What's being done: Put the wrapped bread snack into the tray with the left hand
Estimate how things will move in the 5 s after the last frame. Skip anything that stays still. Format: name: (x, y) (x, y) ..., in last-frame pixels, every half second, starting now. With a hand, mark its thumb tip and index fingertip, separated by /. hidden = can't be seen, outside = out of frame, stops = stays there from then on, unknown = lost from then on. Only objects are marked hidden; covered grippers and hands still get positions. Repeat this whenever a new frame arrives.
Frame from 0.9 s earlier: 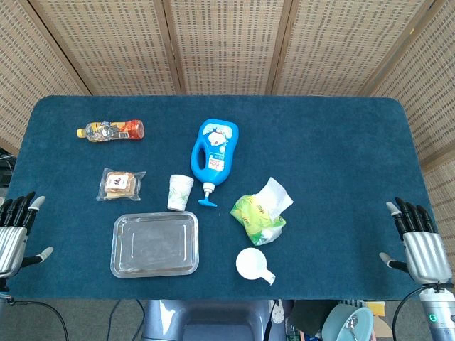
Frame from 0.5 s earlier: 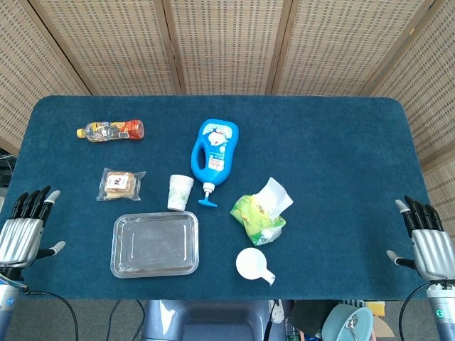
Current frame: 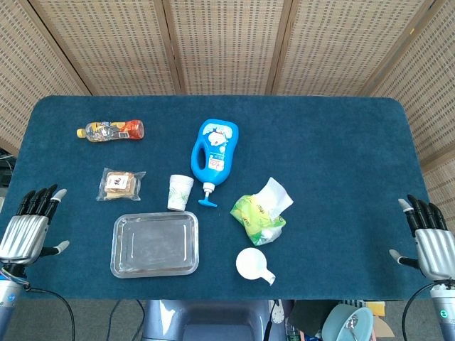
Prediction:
left robot hand: (68, 242)/(65, 190) (65, 234)/(65, 185) (70, 214)/(72, 167) (83, 201)/(88, 158) (97, 198)/(105, 157) (119, 199)/(130, 158) (127, 202)/(136, 163) (124, 204)/(134, 166) (121, 203)/(130, 170) stops
right robot hand: (390, 251)/(400, 200) (395, 250)/(405, 199) (392, 247)/(402, 197) (393, 248)/(404, 198) (392, 249)/(403, 199) (400, 251)/(414, 202) (406, 254)/(422, 205) (408, 254)/(426, 205) (409, 255)/(428, 206) (411, 255)/(431, 207) (414, 257)/(436, 208)

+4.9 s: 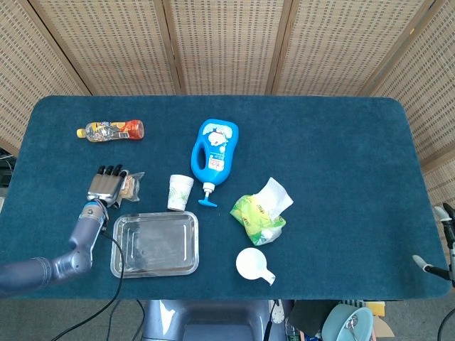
wrapped bread snack: (121, 185) (122, 185) (125, 183) (133, 185) (144, 189) (153, 202) (151, 221) (153, 234) (155, 246) (153, 250) (153, 251)
left robot hand: (119, 204)/(127, 172) (119, 203)/(128, 172) (121, 200)/(129, 170) (128, 201)/(137, 171) (138, 206)/(148, 175) (145, 220)/(159, 188) (142, 240)/(157, 205) (144, 252)/(157, 218) (139, 261)/(157, 217) (132, 265)/(151, 214) (117, 253)/(129, 201)
right robot hand: (414, 256)/(436, 207) (415, 258)/(439, 210) (414, 258)/(437, 210) (412, 257)/(433, 208) (408, 254)/(428, 206) (405, 251)/(426, 202) (401, 251)/(420, 202) (400, 256)/(419, 208) (401, 258)/(421, 210) stops

